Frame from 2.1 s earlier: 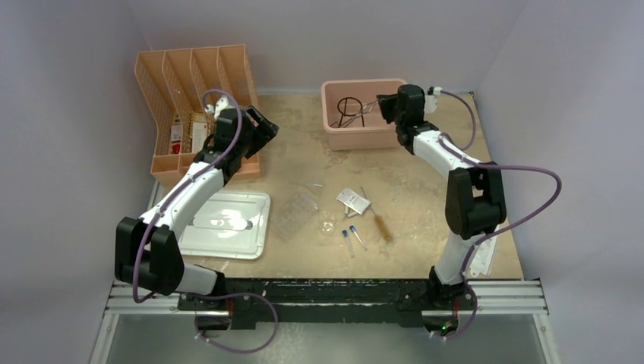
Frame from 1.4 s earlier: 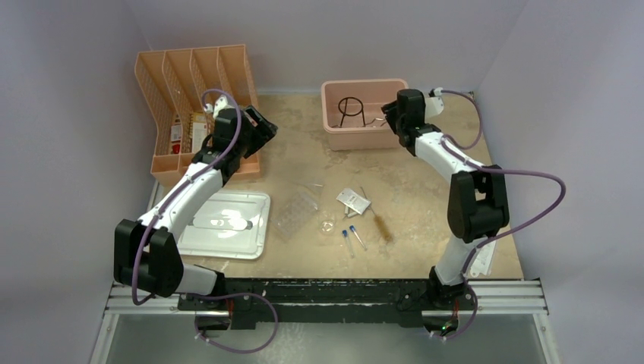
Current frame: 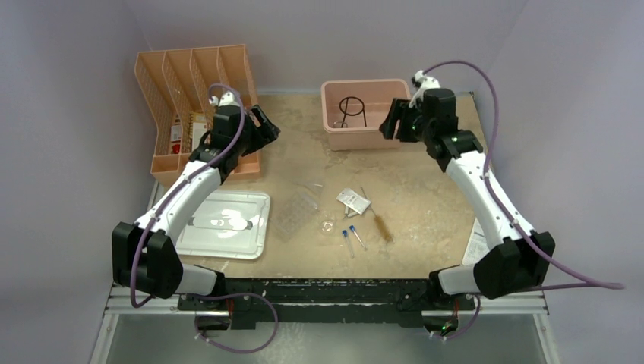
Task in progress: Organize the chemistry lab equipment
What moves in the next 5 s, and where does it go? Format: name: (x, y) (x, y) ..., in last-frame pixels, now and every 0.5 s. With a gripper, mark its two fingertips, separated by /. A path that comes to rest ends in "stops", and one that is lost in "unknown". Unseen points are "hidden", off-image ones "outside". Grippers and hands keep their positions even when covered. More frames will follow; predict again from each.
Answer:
brown test tube brush: (377, 217) (377, 217) (377, 217) (377, 217) (382, 204) (380, 182) (360, 164) (353, 161) (355, 152) (380, 111) (382, 111)
robot's left gripper: (259, 140)/(278, 130) (263, 146)/(283, 137) (266, 147)/(285, 138) (266, 147)/(285, 138) (267, 147)/(286, 138) (283, 149)/(300, 139) (325, 140)/(337, 128) (313, 130)/(323, 119) (320, 128)/(330, 118) (290, 128)/(303, 116) (281, 132)/(295, 120)
robot's right gripper: (380, 128)/(398, 129) (367, 202)/(379, 199) (370, 208)/(376, 206) (372, 207)/(372, 207) (376, 196)/(376, 196) (373, 163)/(373, 163) (347, 151)/(347, 151) (342, 149)/(342, 149) (340, 147)/(340, 147) (370, 94)/(370, 94) (365, 105)/(365, 105)

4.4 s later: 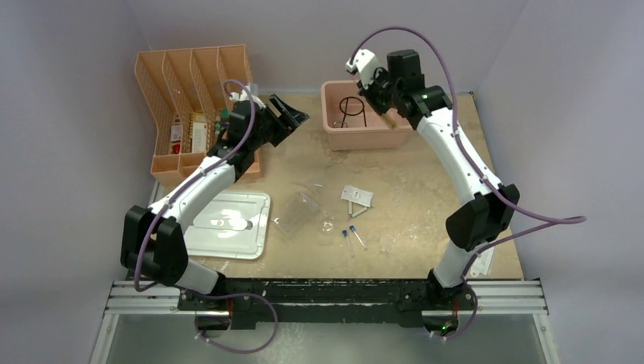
small white packet: (357, 196) (357, 196) (357, 196) (357, 196) (357, 196) (357, 196) (357, 196) (357, 196) (357, 196) (356, 194) (347, 171)
robot's left gripper: (294, 128)/(308, 116) (281, 132)/(295, 120) (278, 136)/(293, 123) (278, 137)/(293, 124) (275, 137)/(291, 125) (271, 138)/(289, 128) (270, 142)/(289, 132) (265, 142)/(284, 133) stops
robot's right gripper: (366, 100)/(366, 100) (367, 104)/(367, 104) (359, 113)/(359, 113) (361, 117)/(362, 111) (361, 94)/(370, 87) (361, 175)/(377, 173) (341, 189)/(356, 184) (340, 195)/(355, 186) (337, 201)/(350, 193) (344, 196)/(345, 196) (344, 157)/(344, 157)

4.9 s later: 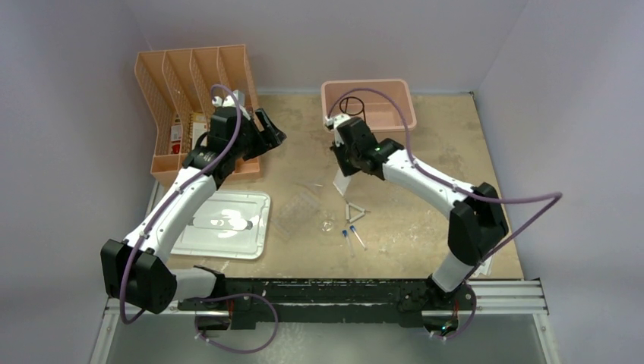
small white packet: (343, 180) (374, 119) hidden hidden (384, 118) stops
clear plastic funnel: (313, 187) (313, 187) (313, 187) (313, 187) (313, 187) (313, 187) (313, 187) (313, 187) (314, 185) (314, 185) (330, 154)
robot's left gripper: (265, 145)/(284, 135) (265, 147)/(284, 137) (264, 147)/(284, 138) (266, 149)/(286, 140) (271, 148)/(290, 140) (273, 154)/(291, 146) (236, 142)/(251, 129) (229, 150)/(243, 135) (230, 152)/(244, 138) (230, 153)/(245, 139) (232, 157)/(248, 143)
robot's right gripper: (344, 167)/(344, 167) (372, 100)/(372, 100) (389, 103)/(389, 103) (385, 114)/(388, 114) (375, 101)/(386, 100) (332, 143)/(347, 139) (299, 161)/(307, 155) (297, 184)/(304, 176) (302, 181)/(306, 176) (305, 180)/(305, 179) (308, 145)/(309, 145)

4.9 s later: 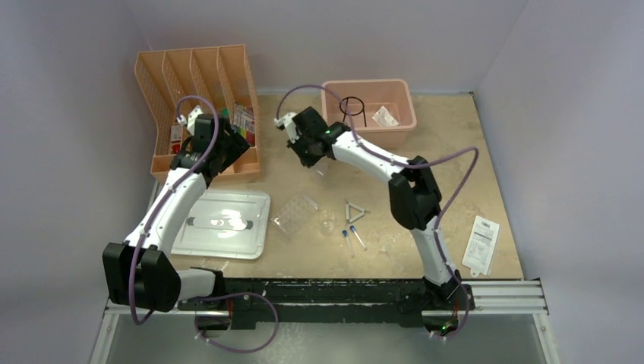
clear plastic funnel: (319, 167) (371, 105) (379, 115) (380, 119) (380, 121) hidden (379, 122) (379, 122) (379, 122) hidden hidden
white clay triangle: (355, 211) (355, 211) (355, 211) (355, 211) (355, 211) (355, 211) (355, 211) (355, 211) (354, 202) (352, 177) (349, 151)
robot's left gripper: (232, 157)/(247, 143) (240, 150)/(255, 138) (247, 147)/(261, 134) (251, 141)/(265, 128) (257, 142)/(274, 131) (268, 148)/(290, 139) (268, 147)/(290, 139) (267, 150)/(287, 142) stops
robot's right gripper: (305, 161)/(305, 161) (367, 84)/(368, 84) (384, 109)/(385, 109) (383, 117)/(387, 117) (384, 96)/(397, 95) (375, 126)/(391, 123) (350, 191)/(362, 186) (351, 202)/(358, 199) (353, 207)/(358, 204) (355, 203)/(355, 203) (357, 147)/(357, 147)

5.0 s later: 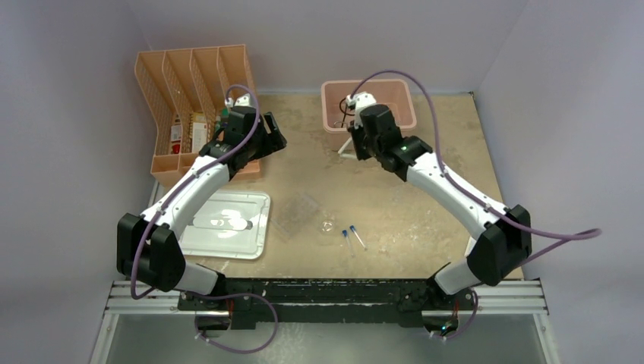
white clay triangle: (349, 150) (364, 135) (379, 121) hidden hidden hidden hidden hidden (382, 120) (382, 120) hidden
small clear glass dish: (327, 224) (327, 224) (327, 224) (327, 224) (327, 224) (327, 224) (327, 224) (327, 224) (327, 224) (328, 221) (354, 152)
robot's left gripper: (265, 149)/(285, 141) (264, 149)/(285, 141) (262, 148)/(282, 140) (261, 148)/(282, 139) (262, 147)/(283, 139) (257, 146)/(278, 138) (249, 153)/(269, 142) stops
robot's right gripper: (358, 144)/(358, 144) (388, 94)/(388, 94) (392, 102)/(392, 102) (387, 106)/(387, 106) (383, 98)/(394, 97) (356, 108)/(384, 100) (323, 188)/(347, 173) (314, 221)/(334, 204) (317, 226)/(330, 214) (319, 224)/(332, 212) (344, 145)/(361, 138)

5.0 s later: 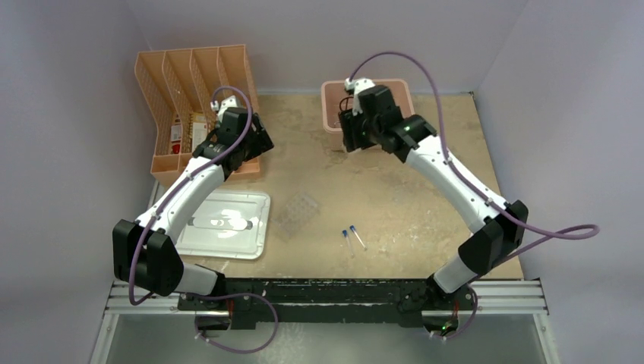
small clear glass dish: (356, 148) (375, 117) (383, 108) (383, 113) stops
robot's right gripper: (346, 141)/(363, 134) (378, 96)/(395, 93) (383, 110)/(398, 107) (380, 111)/(394, 109) (376, 108)/(396, 104) (381, 93)/(402, 90) (373, 100)/(396, 96) (347, 187)/(363, 181) (350, 226)/(363, 221) (351, 238)/(359, 234) (354, 237)/(357, 236)

